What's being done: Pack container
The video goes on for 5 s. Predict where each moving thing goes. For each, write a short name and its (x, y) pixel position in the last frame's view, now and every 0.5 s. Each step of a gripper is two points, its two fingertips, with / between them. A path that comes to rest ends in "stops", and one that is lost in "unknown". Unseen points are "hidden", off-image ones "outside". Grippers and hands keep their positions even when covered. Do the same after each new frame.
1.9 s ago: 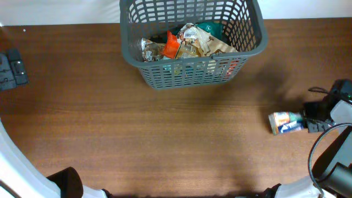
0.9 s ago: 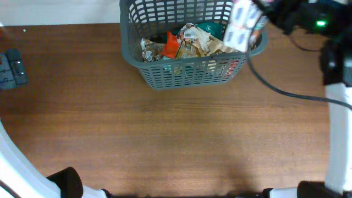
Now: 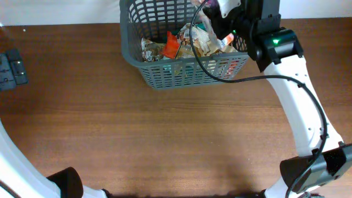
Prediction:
multicolored tissue multipack: (213, 20) (215, 16) (207, 24) (205, 31) stops
robot's right gripper: (207, 8)/(213, 3) (208, 7)/(213, 2) (209, 18)/(217, 8) outside outside outside (311, 9)/outside (314, 17)/outside (292, 83)/(335, 85) (273, 115)/(308, 119) (267, 123)/(299, 126)

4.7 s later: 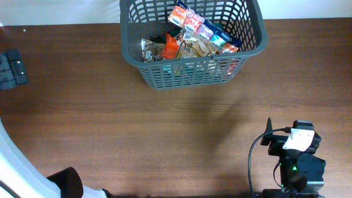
robot's left gripper: outside/(14, 66) outside/(14, 66) outside/(14, 66) outside/(14, 66) outside/(17, 18) (64, 18)/(110, 32) (101, 98)/(134, 109) (107, 114)/(137, 123) (111, 119)/(139, 128) stops
robot's right gripper: (270, 119)/(303, 122) (265, 125)/(297, 128) (263, 126)/(293, 129) stops

